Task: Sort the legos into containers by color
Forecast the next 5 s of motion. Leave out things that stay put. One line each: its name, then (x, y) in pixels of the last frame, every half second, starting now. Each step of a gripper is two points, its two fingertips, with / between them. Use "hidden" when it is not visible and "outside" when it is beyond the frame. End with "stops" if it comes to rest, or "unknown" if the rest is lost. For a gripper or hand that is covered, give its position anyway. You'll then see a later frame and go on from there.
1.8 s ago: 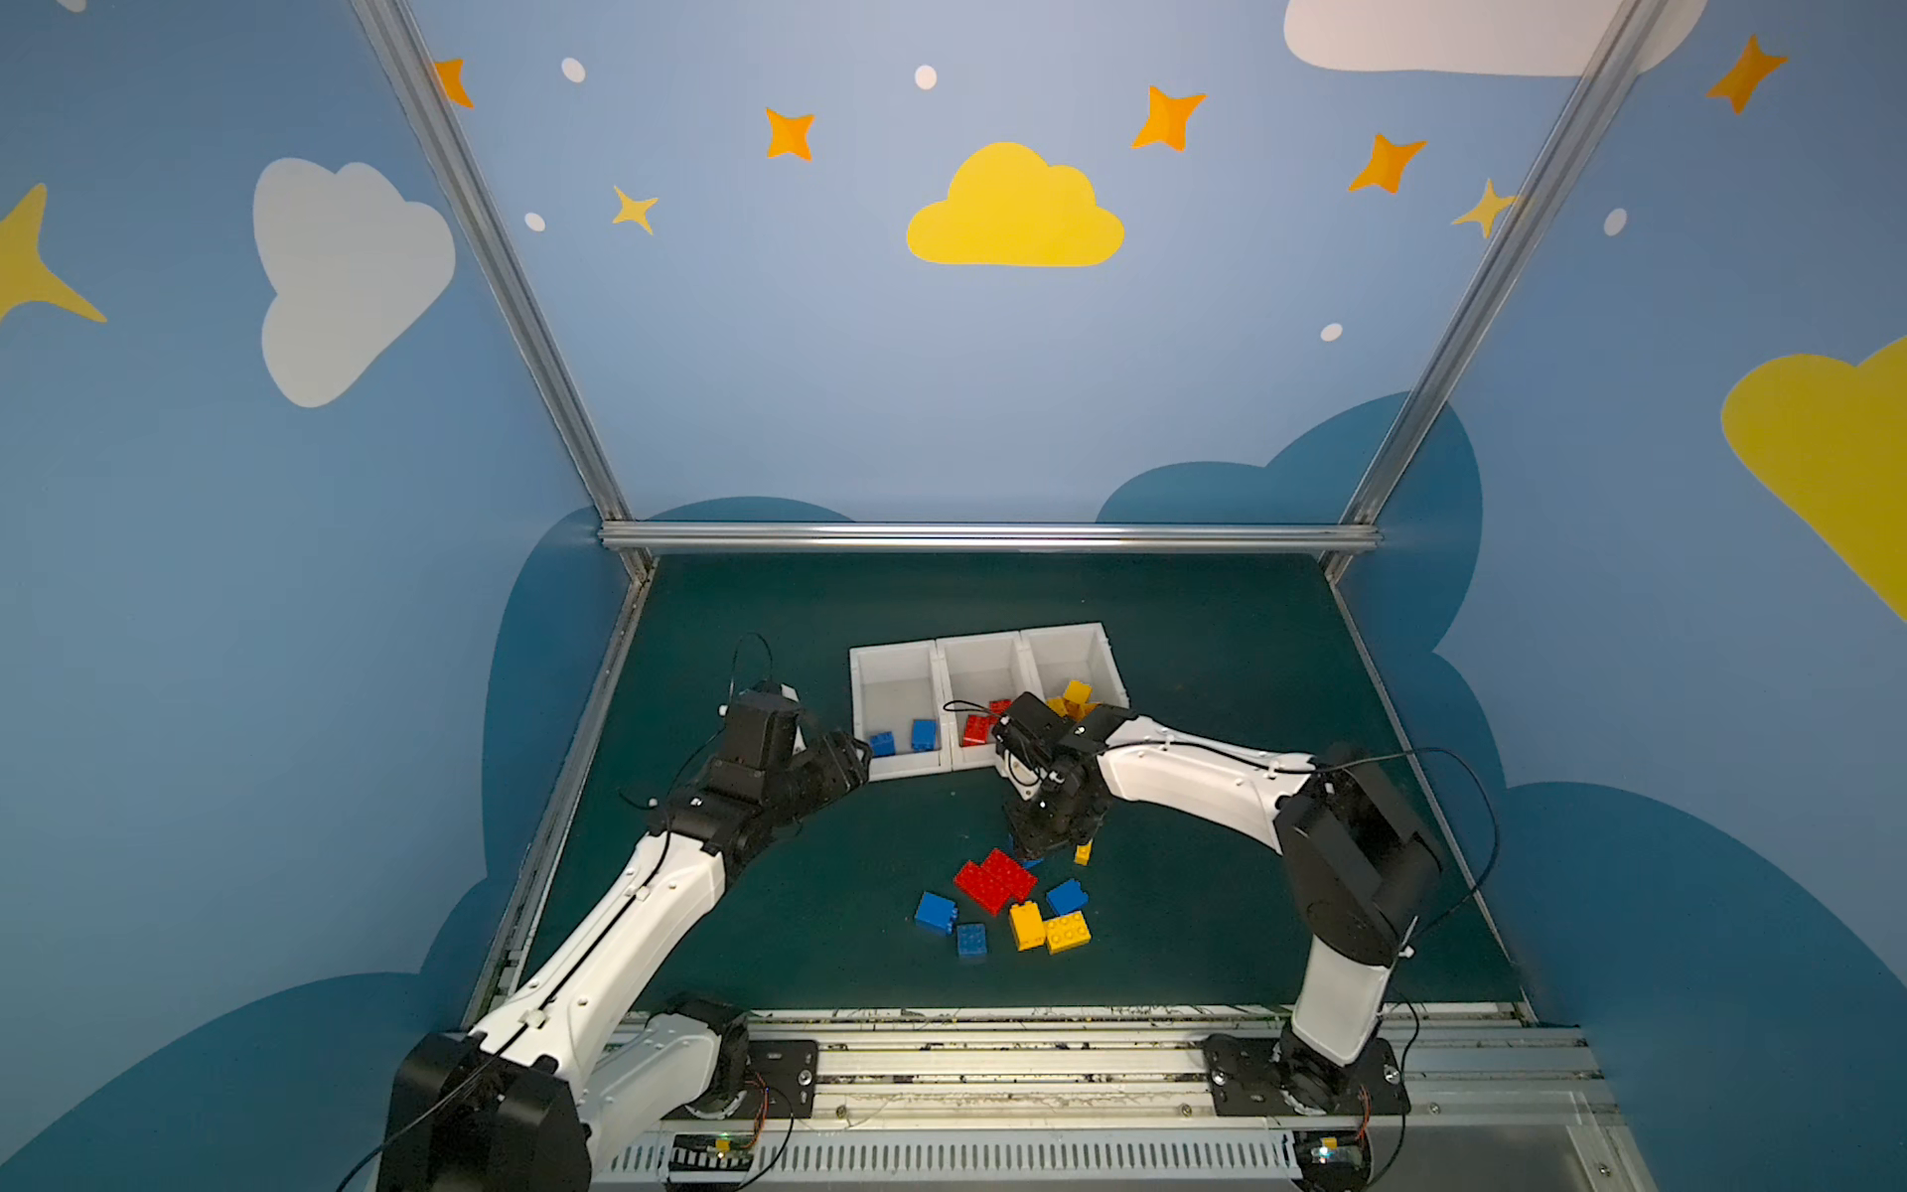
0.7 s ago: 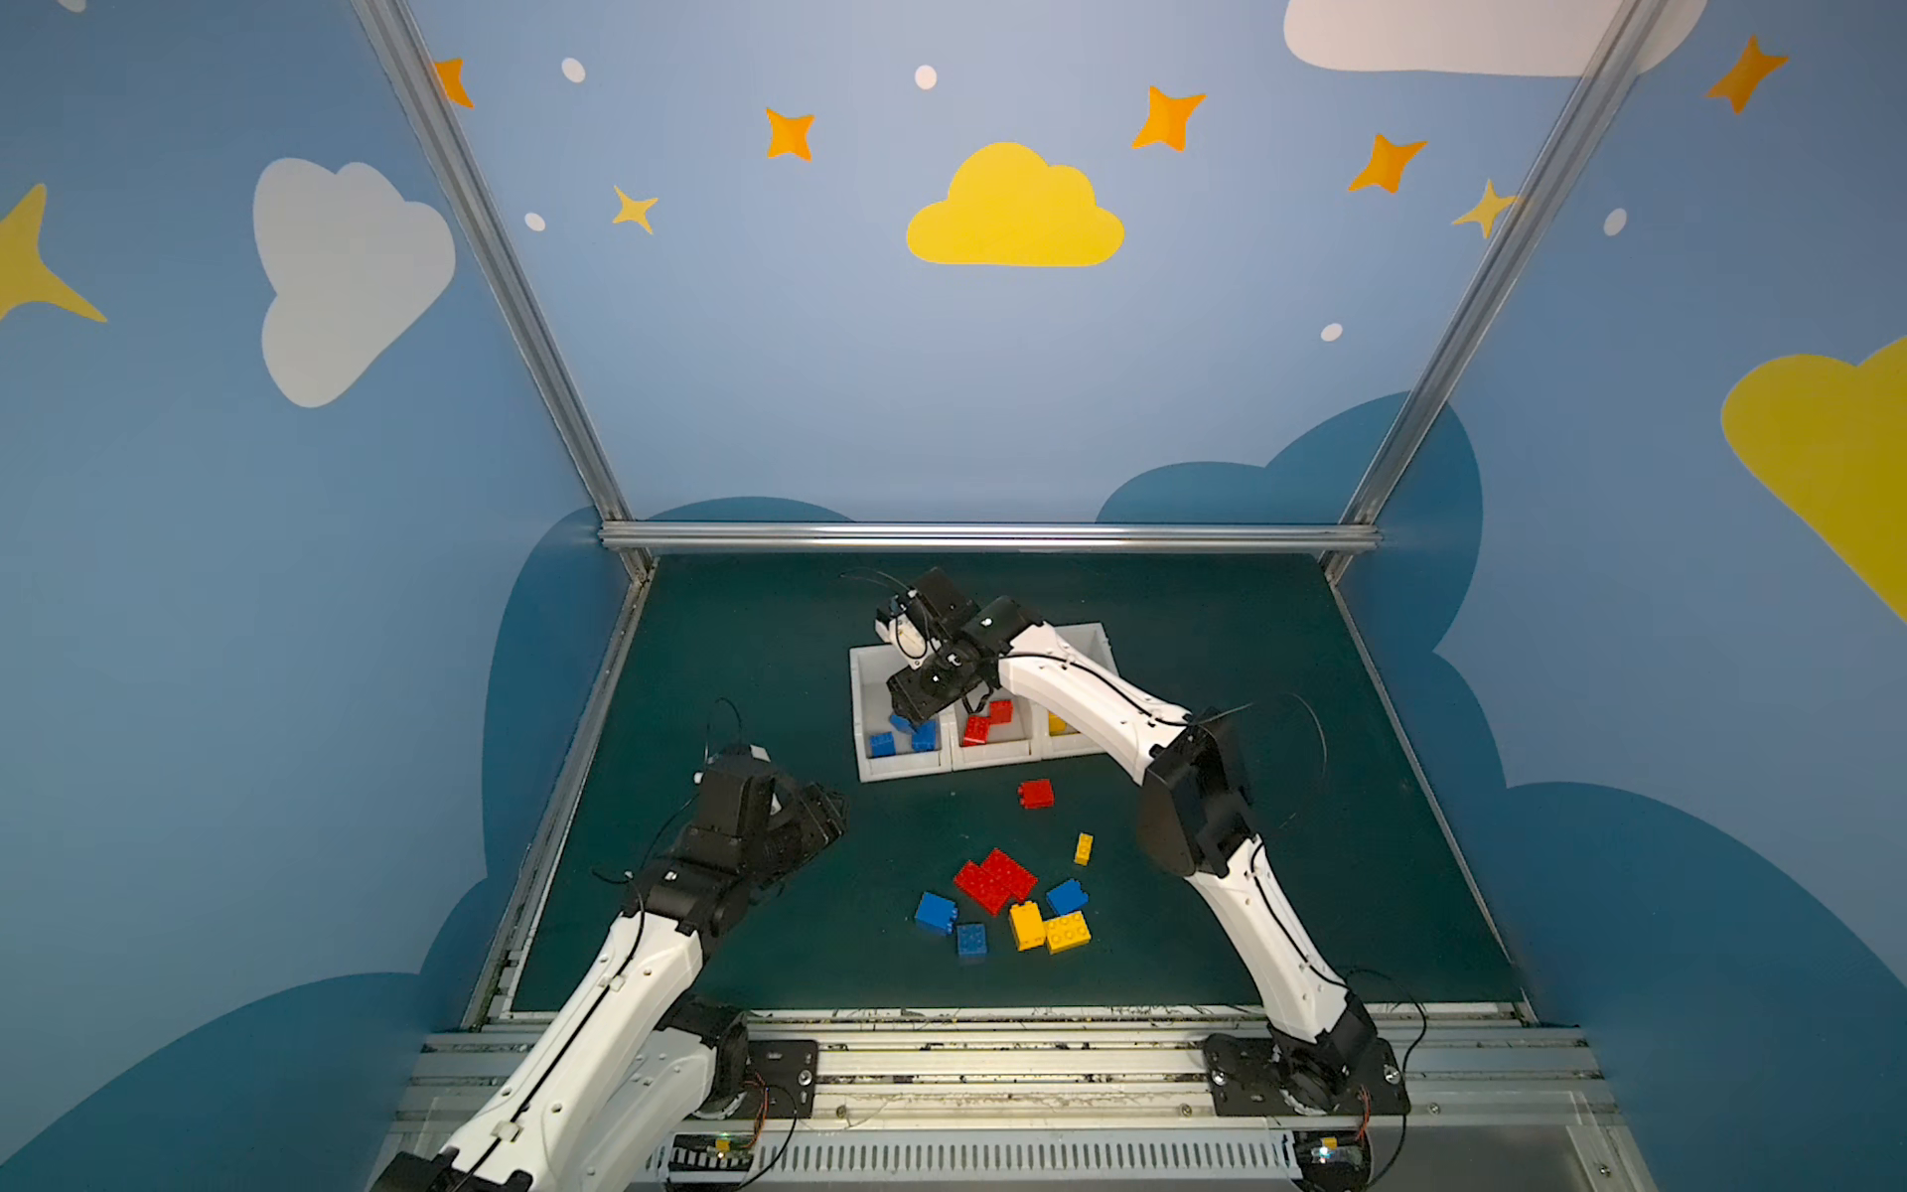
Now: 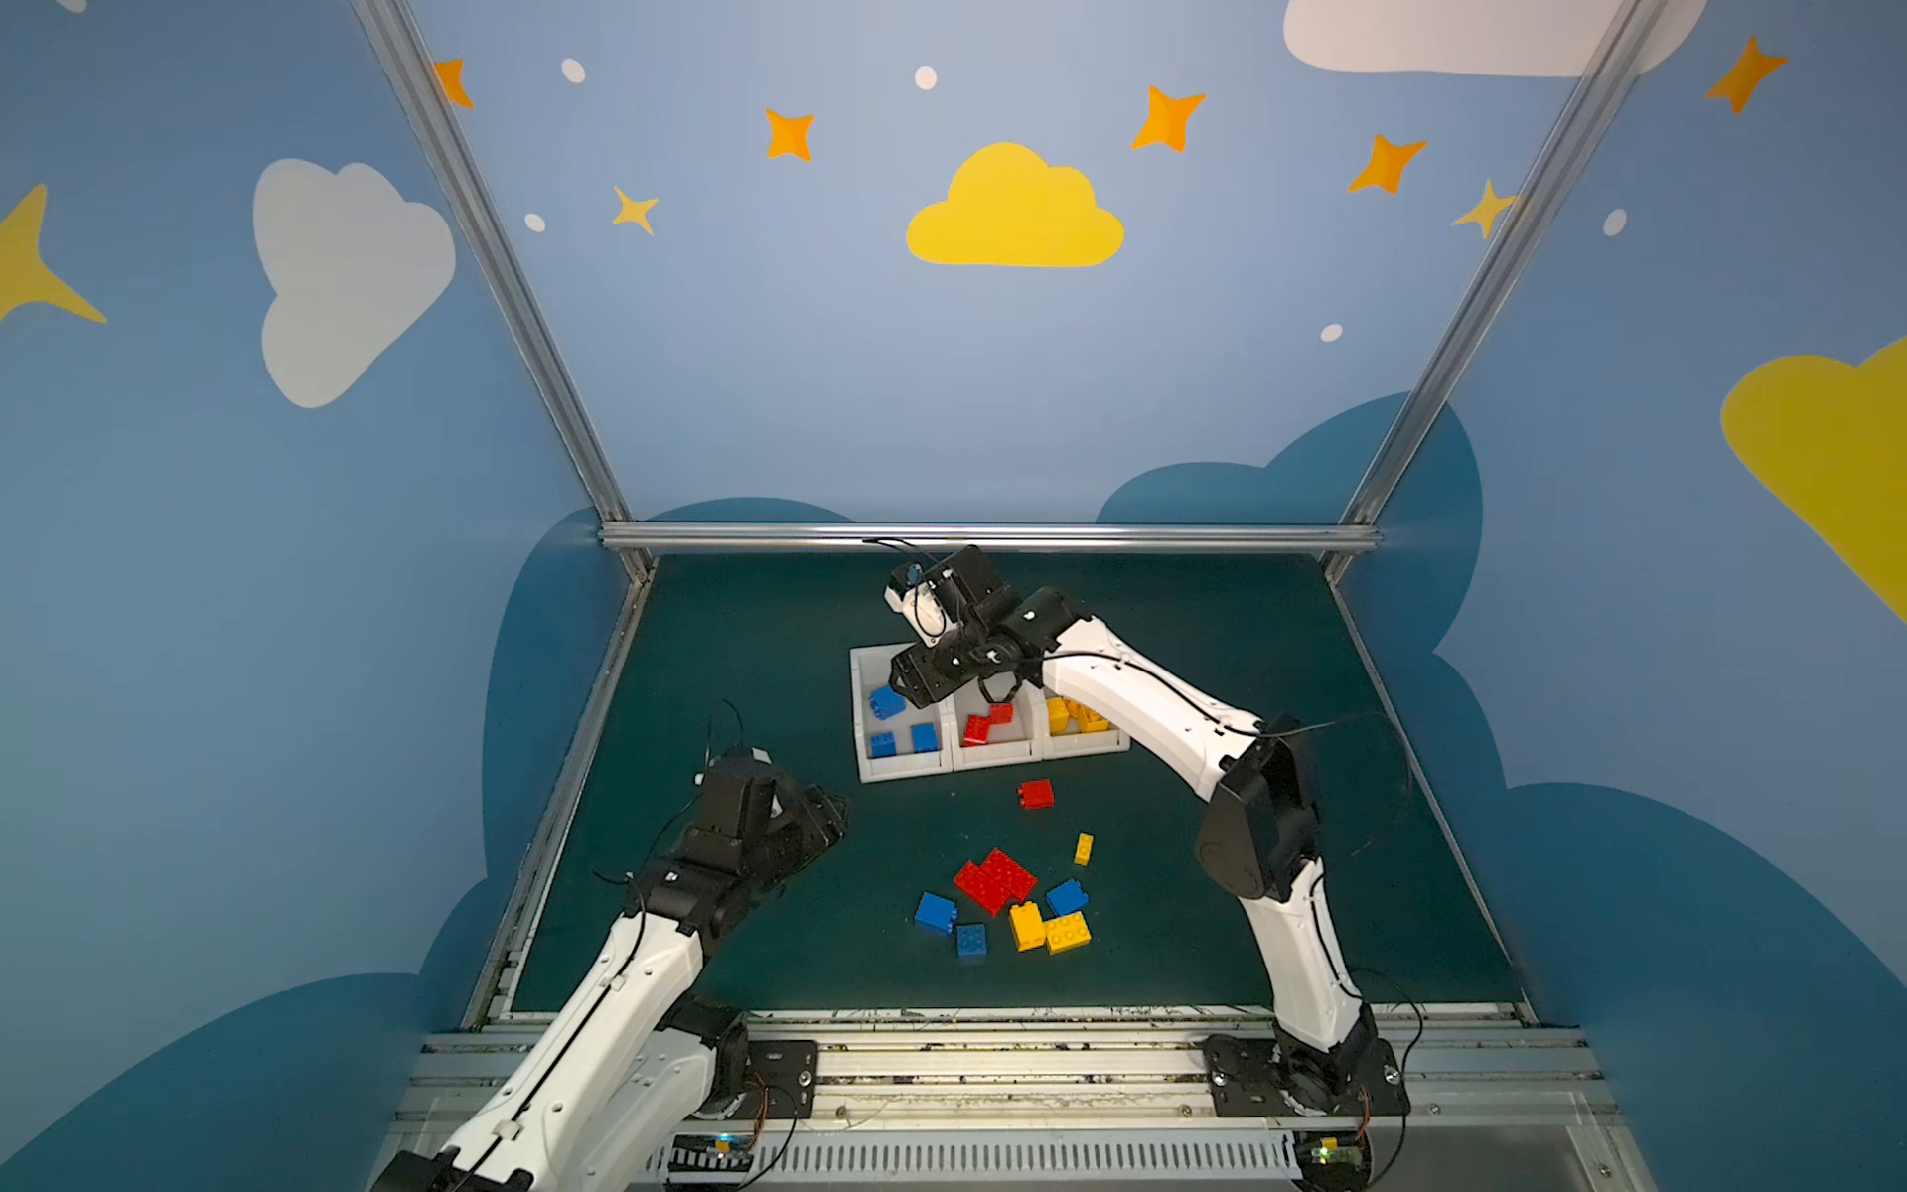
long red lego brick: (1007, 876) (1007, 876) (1007, 876) (1007, 876) hidden hidden hidden hidden hidden hidden (977, 691)
left gripper: (834, 799)/(843, 828) (862, 801)/(869, 835) (933, 795)/(935, 837) (1006, 833)/(986, 866) (1036, 866)/(1009, 887) (1040, 875)/(1015, 893) (1043, 846)/(1019, 864) (1049, 743)/(1028, 766) (1044, 676)/(1026, 702) (1031, 680)/(1013, 702) (1011, 674)/(996, 713)
right gripper: (891, 673)/(912, 706) (987, 704)/(1004, 744) (1079, 724)/(1087, 766) (1117, 736)/(1120, 778) (1128, 743)/(1131, 785) (1131, 747)/(1134, 789) (1137, 746)/(1138, 788) (1143, 745)/(1144, 787) (1146, 747)/(1147, 788) (1147, 748)/(1147, 791) (1132, 749)/(1134, 793)

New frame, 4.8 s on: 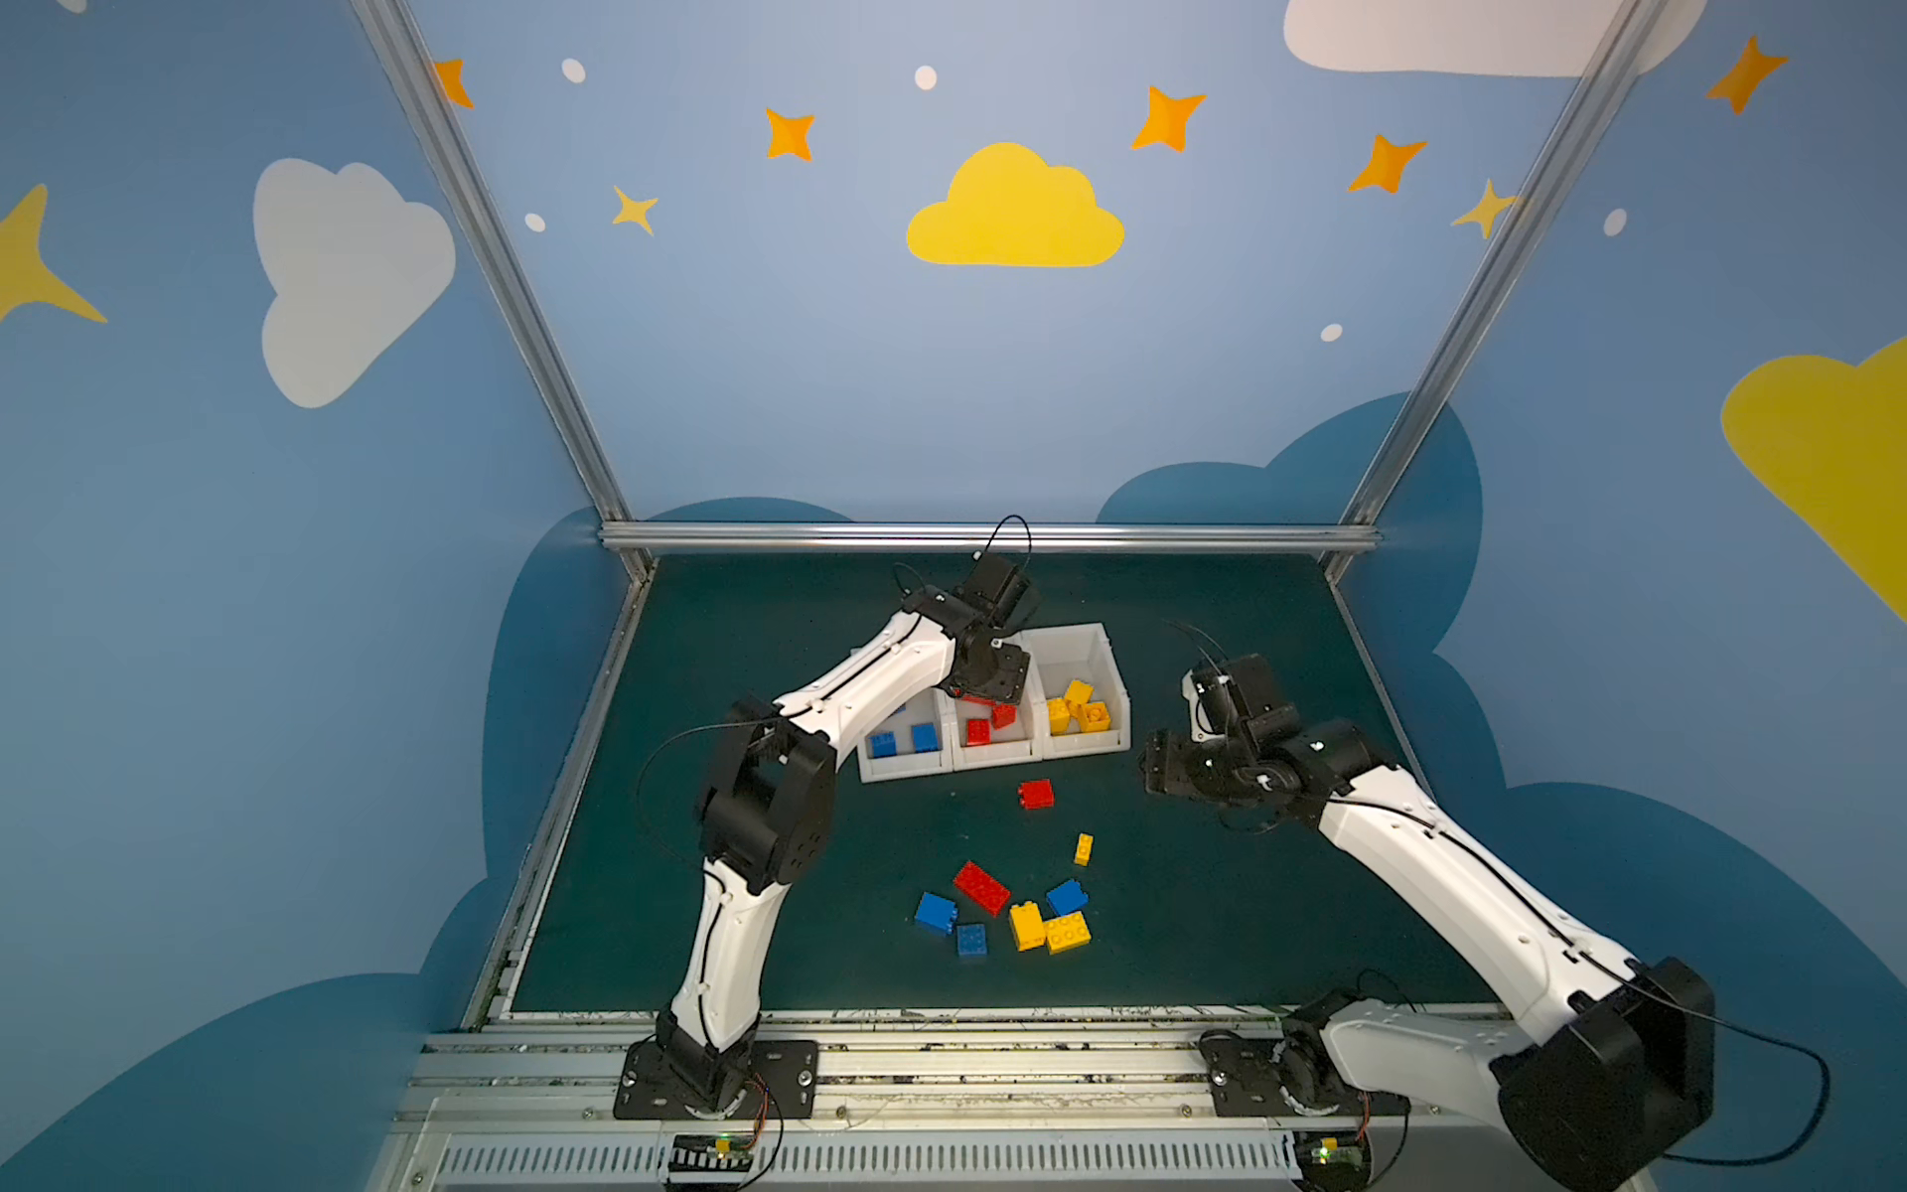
small red lego brick: (1034, 793) (1034, 793) (1034, 793) (1034, 793) (1034, 793) (1034, 793) (1034, 793) hidden (995, 723) stops
left gripper: (1028, 668)/(1010, 706) (977, 687)/(967, 727) (927, 706)/(924, 748) (899, 738)/(900, 780) (881, 757)/(884, 799) (878, 757)/(881, 799) (875, 758)/(878, 800) (869, 765)/(875, 808) (868, 775)/(874, 819) (883, 782)/(886, 827) (936, 814)/(925, 856)
right gripper: (1147, 748)/(1147, 793) (1101, 751)/(1107, 793) (1055, 754)/(1067, 793) (1027, 773)/(1050, 804) (1010, 787)/(1040, 810) (1011, 793)/(1040, 808) (1006, 774)/(1031, 791) (975, 701)/(993, 724) (964, 702)/(987, 725) (982, 690)/(1005, 724) (1037, 691)/(1047, 730)

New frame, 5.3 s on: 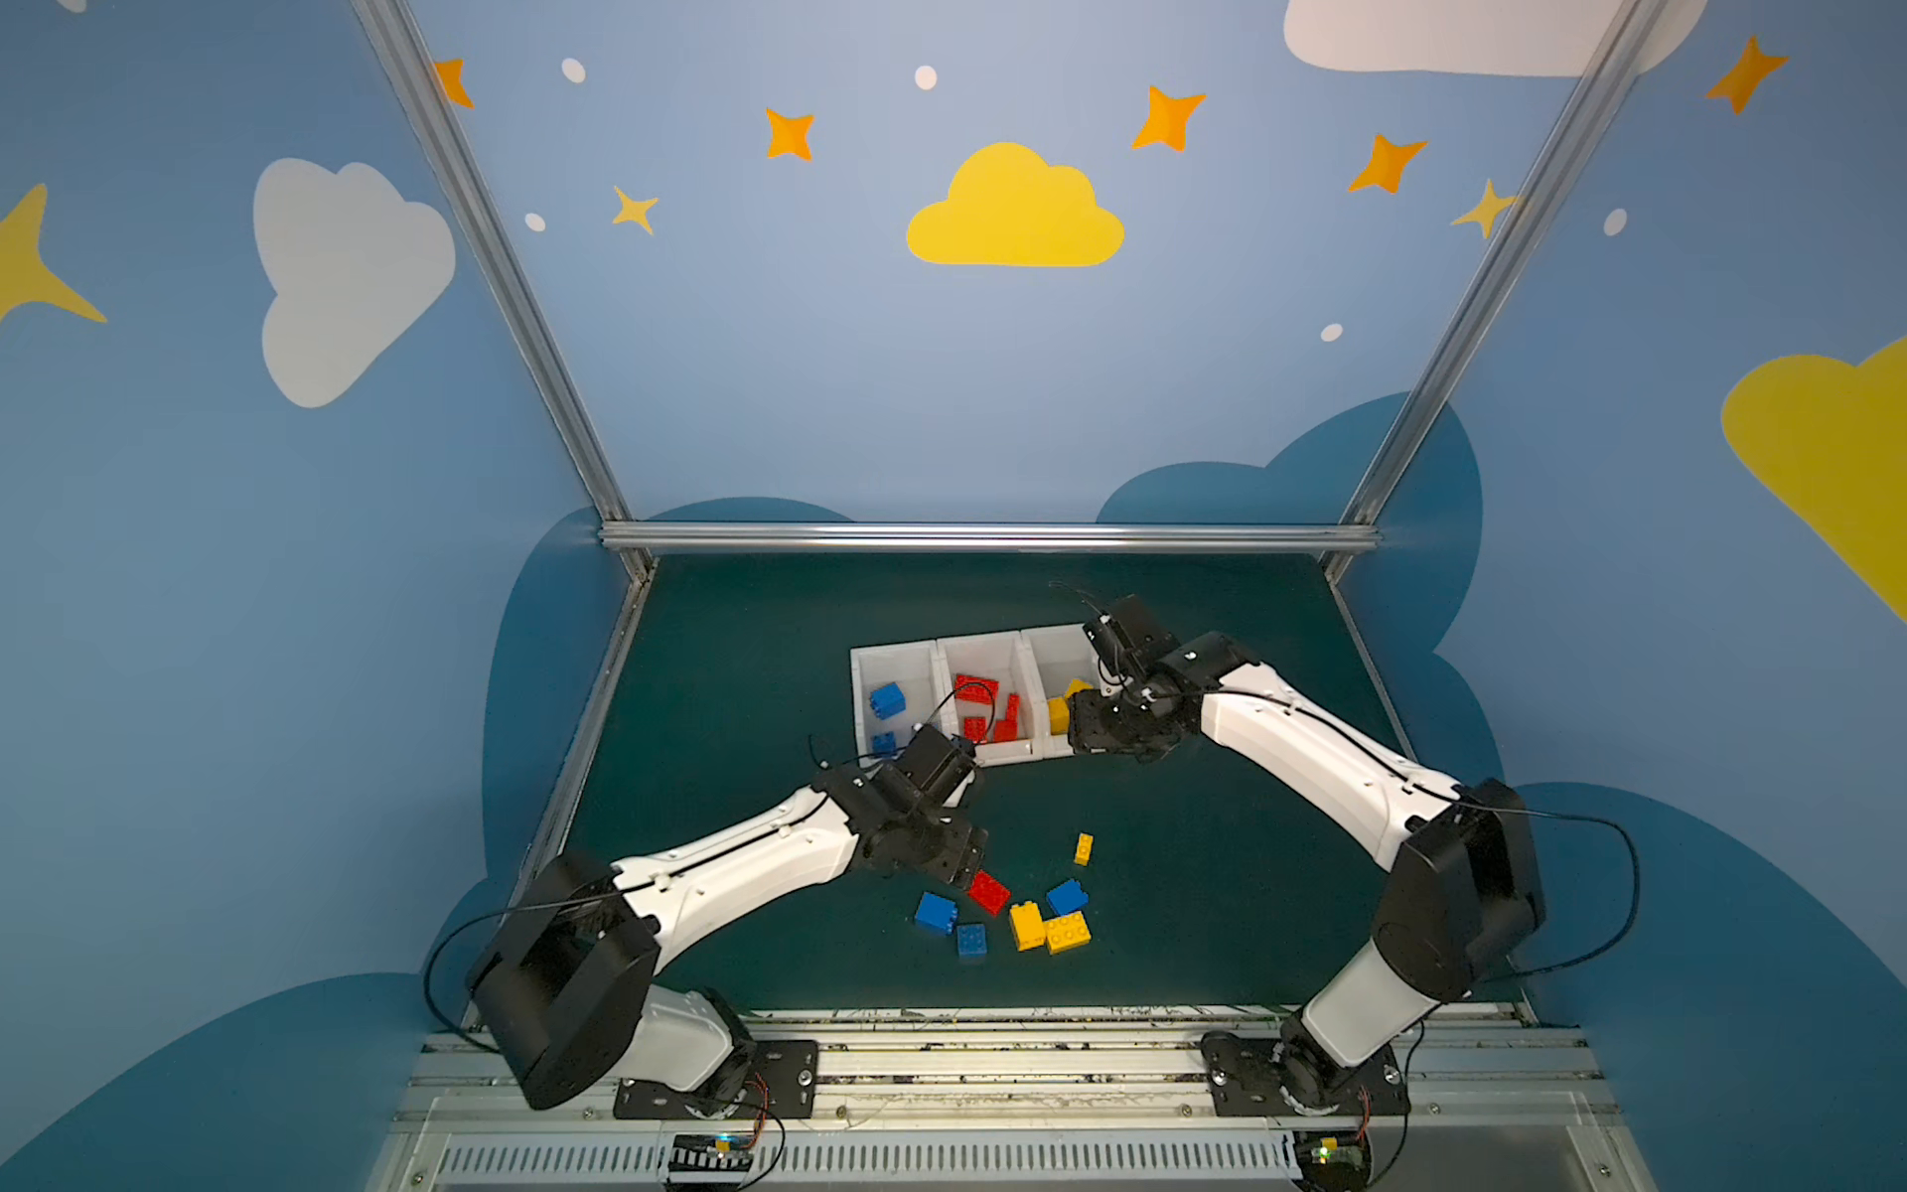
long red lego brick: (983, 888) (983, 888) hidden hidden hidden hidden (986, 700) stops
left gripper: (986, 846)/(962, 885) (1016, 882)/(982, 916) (1013, 894)/(977, 921) (1007, 897)/(983, 915) (1007, 897)/(983, 915) (1007, 772)/(986, 790) (1013, 682)/(998, 703) (1025, 673)/(1004, 709) (968, 663)/(957, 703) (885, 680)/(885, 724) (824, 719)/(831, 761)
right gripper: (1070, 709)/(1076, 748) (1083, 711)/(1088, 752) (1088, 718)/(1091, 760) (1088, 721)/(1091, 763) (1088, 721)/(1091, 763) (1091, 718)/(1093, 760) (1100, 721)/(1102, 763) (1109, 724)/(1111, 766) (1083, 741)/(1090, 785) (998, 816)/(1021, 852) (914, 890)/(951, 920)

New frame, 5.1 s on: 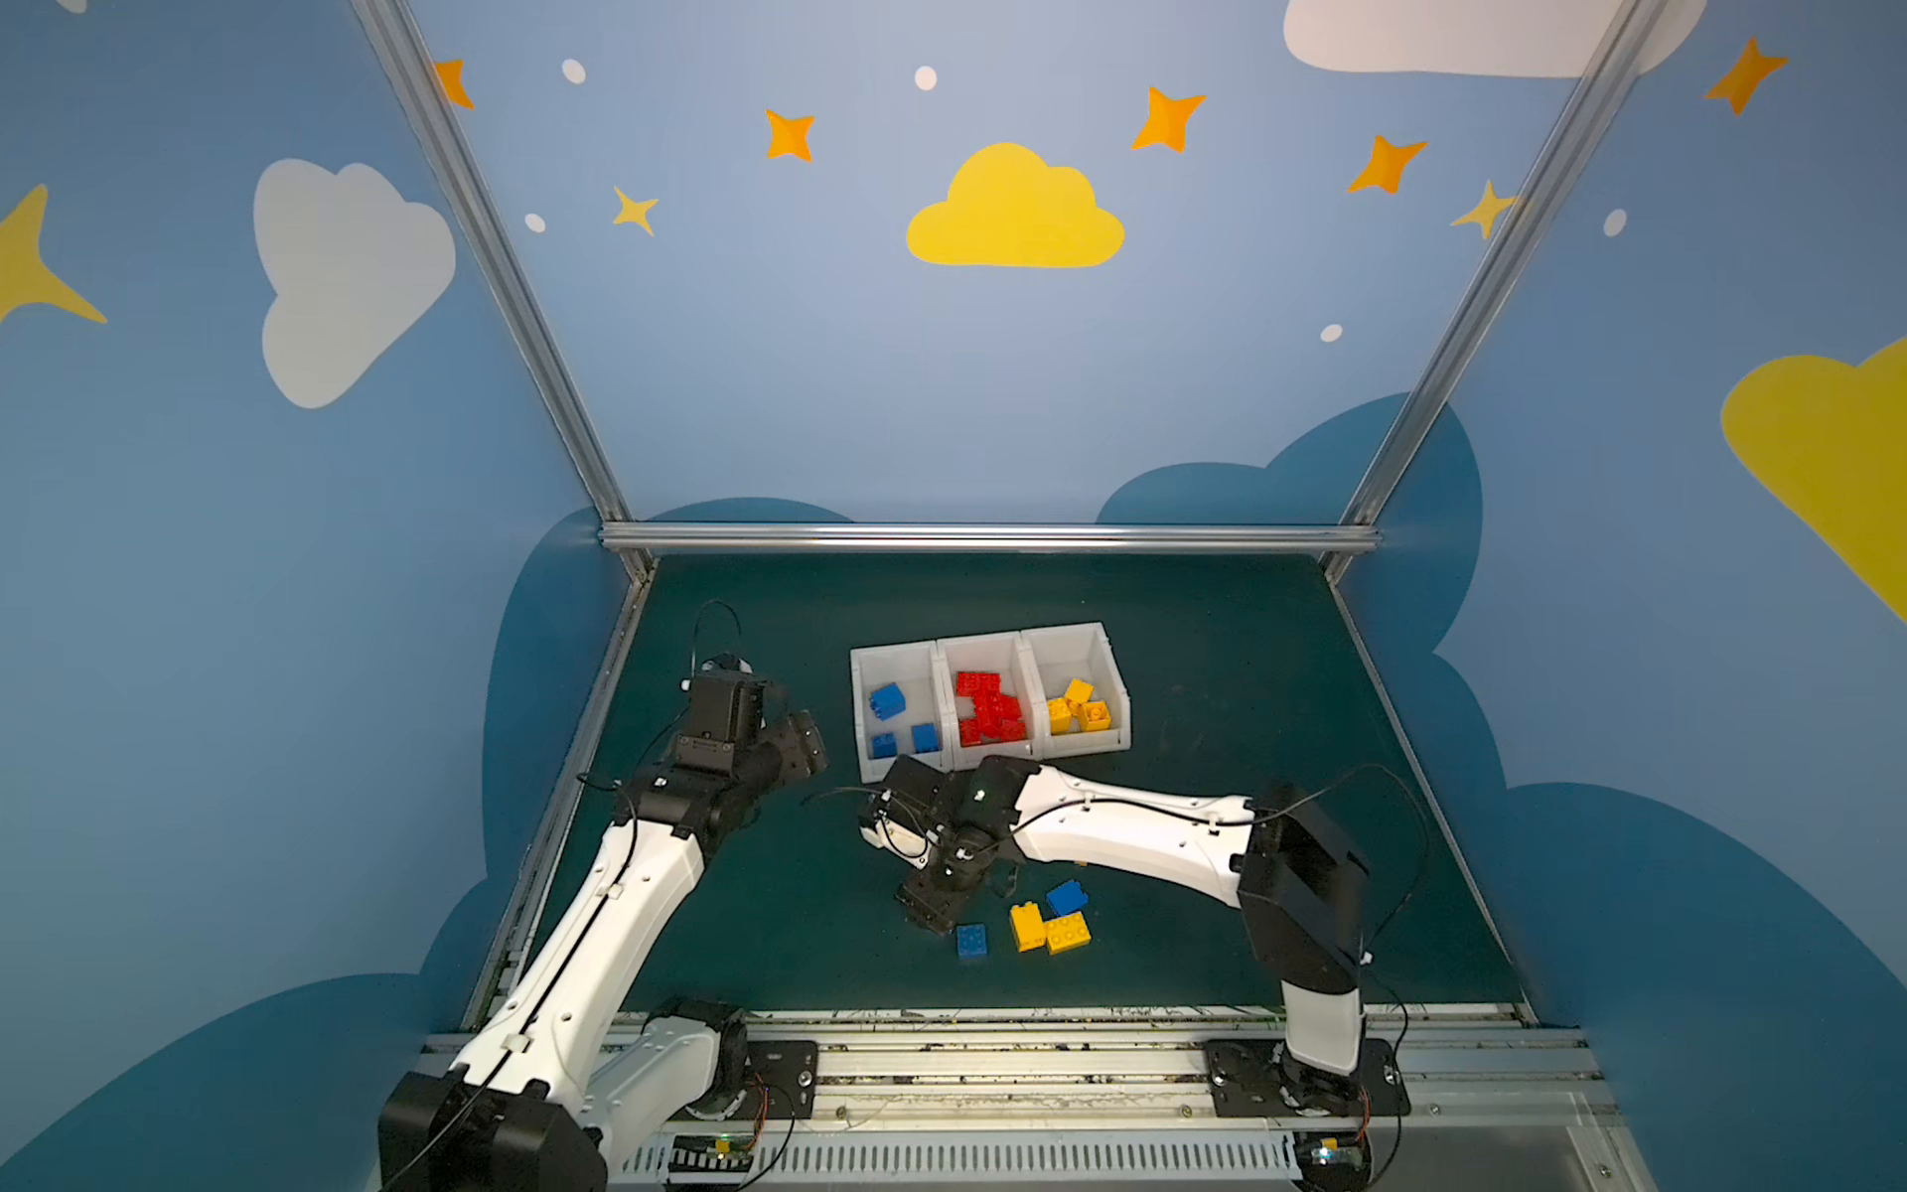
left gripper: (816, 727)/(825, 769) (816, 733)/(825, 775) (814, 733)/(822, 775) (814, 734)/(823, 773) (816, 751)/(825, 787) (819, 763)/(828, 799) (819, 766)/(828, 802) (827, 772)/(836, 808) (869, 811)/(874, 851) (928, 864)/(925, 908) (983, 902)/(963, 936)
right gripper: (903, 900)/(942, 930) (909, 912)/(945, 936) (915, 909)/(945, 930) (923, 848)/(949, 869) (906, 732)/(933, 753) (896, 709)/(922, 730) (889, 704)/(923, 732) (912, 699)/(946, 731) (984, 702)/(1012, 737) (1036, 709)/(1059, 747) (1053, 713)/(1073, 752)

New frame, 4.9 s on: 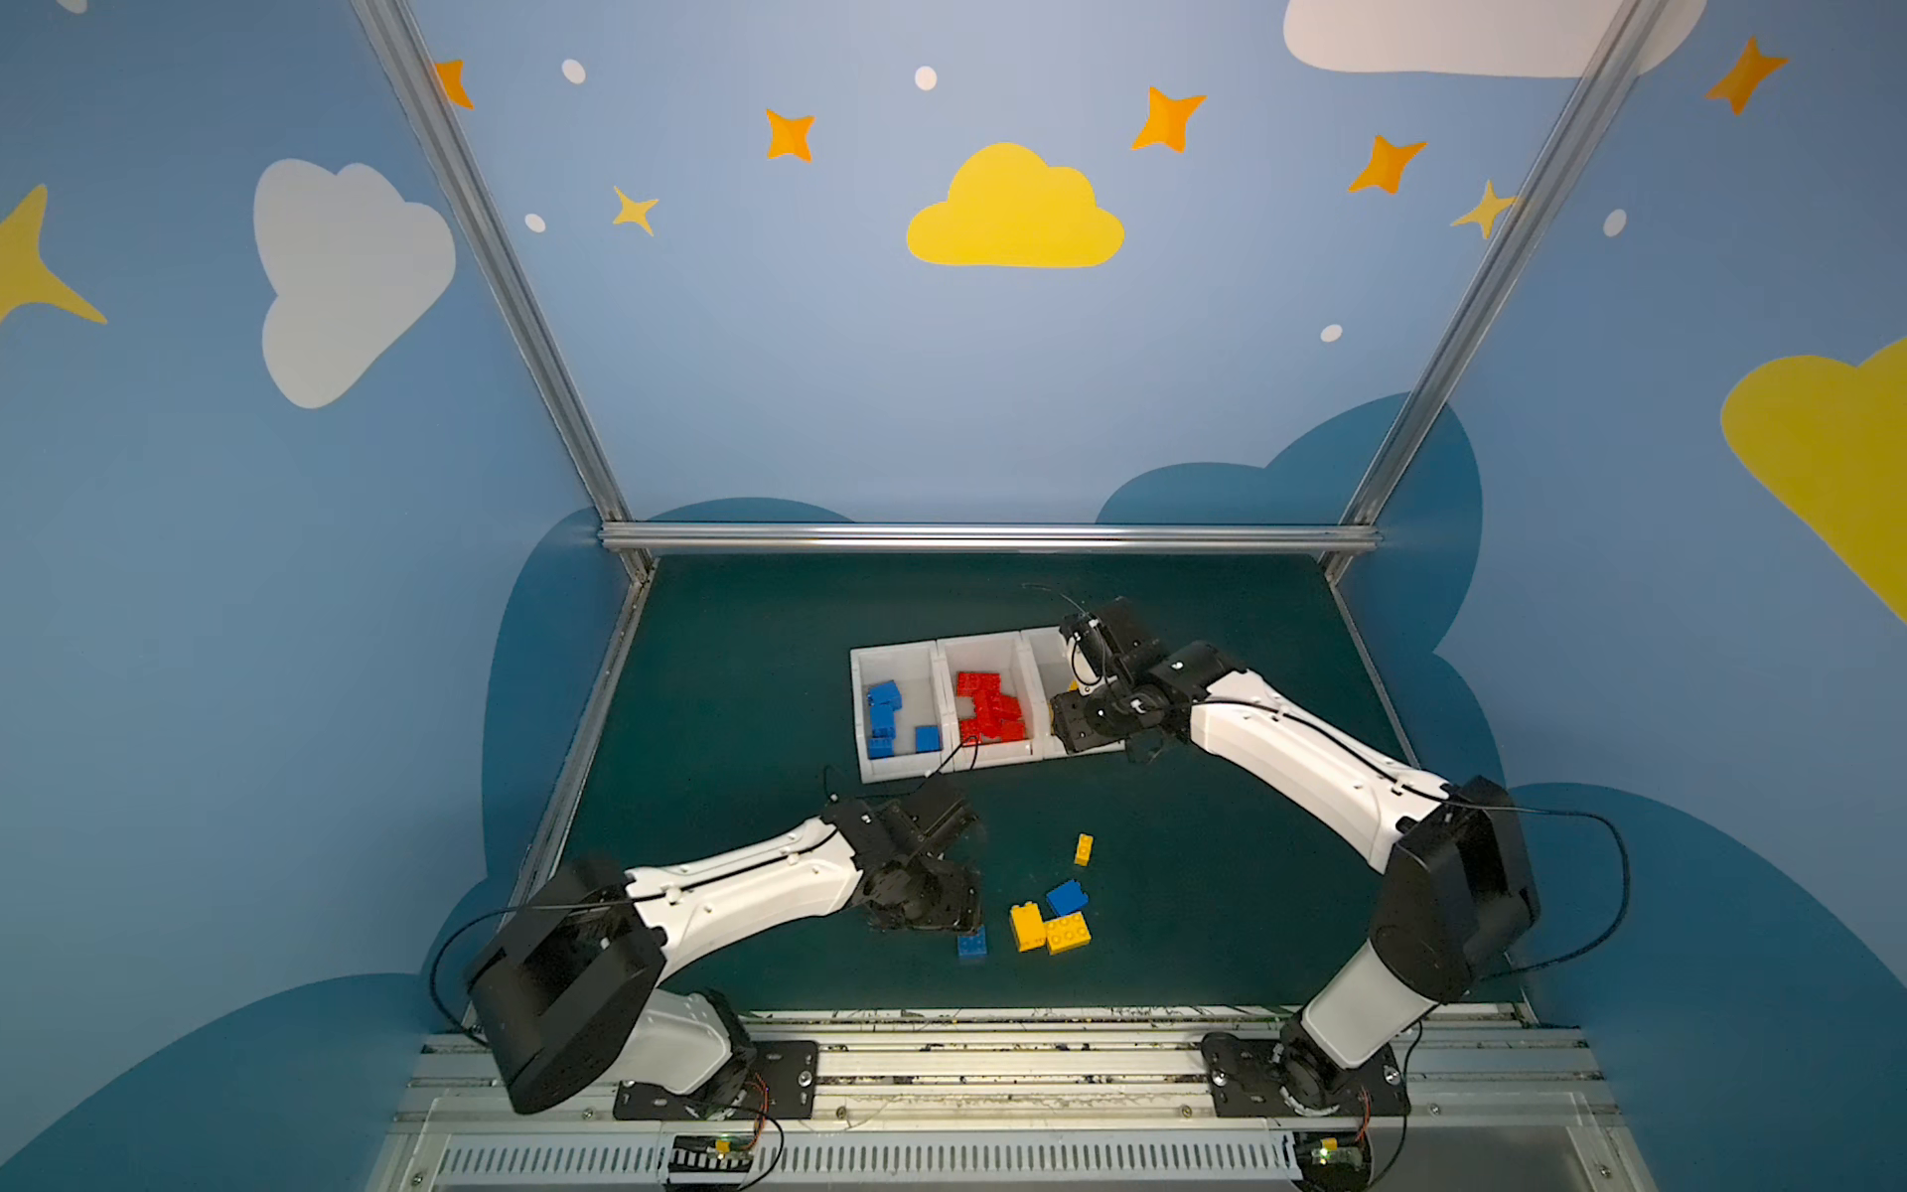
small blue lego brick: (971, 942) (971, 945) (965, 948) (959, 928) (940, 859) (911, 756) (901, 722) (904, 733) stops
left gripper: (980, 894)/(965, 936) (992, 933)/(953, 939) (983, 939)/(950, 942) (977, 920)/(944, 923) (956, 848)/(926, 855) (927, 740)/(901, 755) (904, 692)/(887, 714) (887, 683)/(881, 713) (867, 676)/(870, 715) stops
right gripper: (1052, 712)/(1073, 751) (1058, 718)/(1076, 757) (1067, 721)/(1082, 760) (1071, 721)/(1086, 760) (1077, 722)/(1092, 762) (1085, 724)/(1099, 765) (1068, 759)/(1088, 799) (1036, 818)/(1065, 853) (998, 885)/(1037, 915) (1000, 917)/(1039, 930) (999, 923)/(1038, 930)

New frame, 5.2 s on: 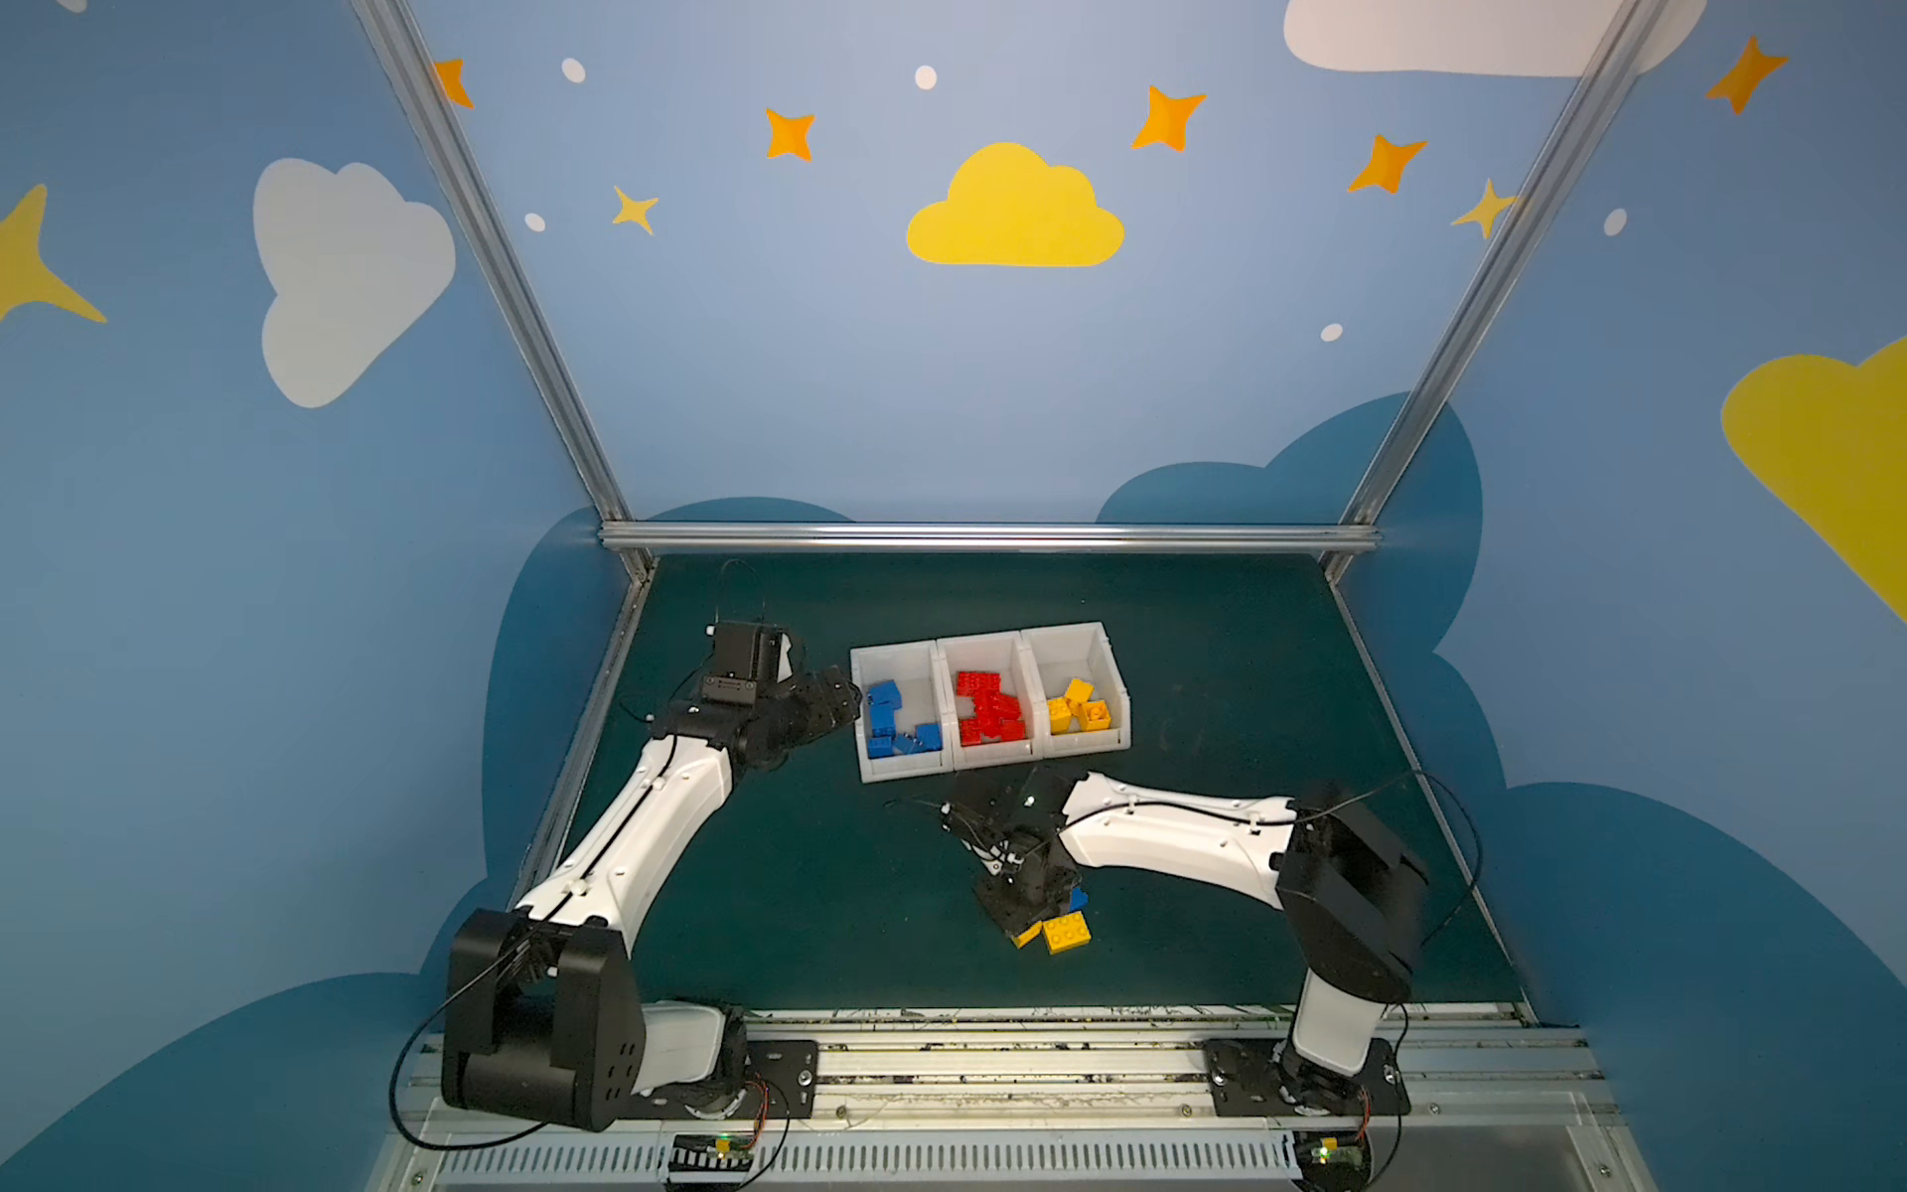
yellow lego brick: (1022, 924) (1037, 751) (1078, 684) stops
left gripper: (852, 682)/(858, 718) (849, 685)/(855, 721) (843, 707)/(850, 743) (839, 720)/(847, 756) (884, 739)/(887, 777) (962, 769)/(955, 811) (1035, 803)/(1017, 846) (1084, 856)/(1054, 888) (1097, 891)/(1064, 909) (1079, 891)/(1049, 897) (1073, 888)/(1046, 897)
right gripper: (998, 918)/(1037, 927) (1019, 745)/(1049, 757) (1059, 677)/(1089, 687) (1062, 664)/(1097, 673) (1094, 676)/(1126, 692) (1148, 699)/(1169, 728) (1195, 722)/(1206, 761) (1212, 741)/(1219, 782) (1219, 748)/(1222, 790) stops

